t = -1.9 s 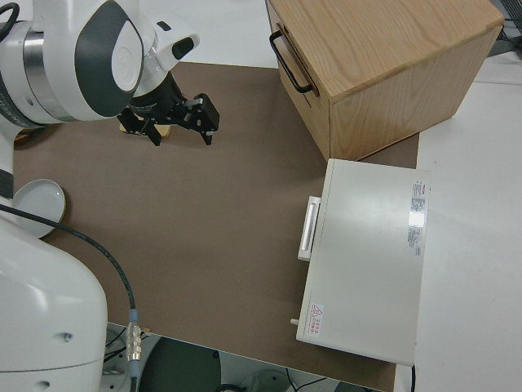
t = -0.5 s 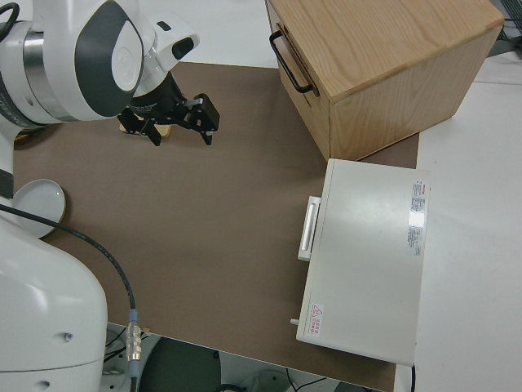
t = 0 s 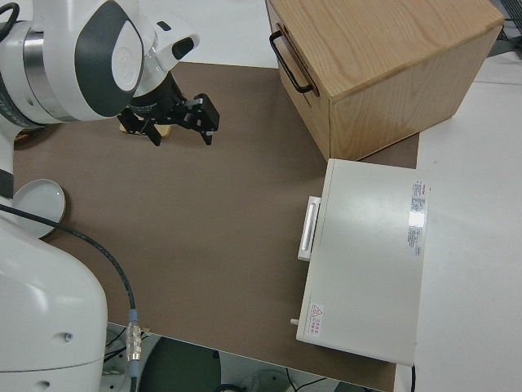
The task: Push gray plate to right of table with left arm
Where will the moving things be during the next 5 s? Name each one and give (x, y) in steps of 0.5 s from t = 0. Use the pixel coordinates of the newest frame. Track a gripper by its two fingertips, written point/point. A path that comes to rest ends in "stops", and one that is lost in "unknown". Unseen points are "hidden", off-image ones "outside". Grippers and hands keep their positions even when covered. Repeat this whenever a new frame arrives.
gray plate: (38, 209) (38, 209) (38, 209) (38, 209) (38, 209) (38, 209) (38, 209) (39, 209) (41, 210) (43, 209) (62, 211)
left gripper: outside outside outside outside outside outside (25, 200)/(23, 205) (24, 201)/(22, 206) (23, 202)/(21, 207) (23, 201)/(21, 206) (40, 204)/(38, 210)

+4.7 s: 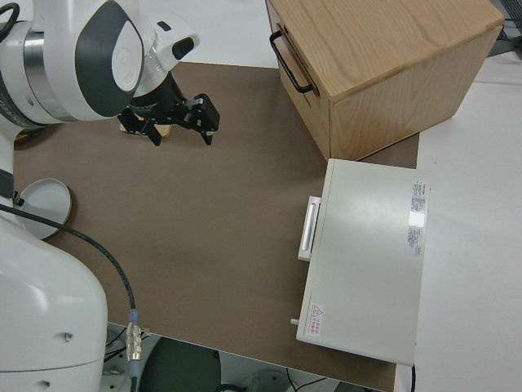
gray plate: (44, 209) (70, 213) (96, 216) (123, 220) (150, 227) (172, 232) (178, 234) (183, 235) stops
left gripper: (24, 201)/(21, 206) (48, 206)/(46, 211) (72, 211)/(70, 217) (96, 217)/(95, 223) (124, 224)/(122, 231) (147, 229)/(145, 237) (154, 228)/(152, 236) (161, 227)/(158, 234) (145, 212)/(143, 219) (97, 176)/(94, 182) (48, 140)/(45, 145)

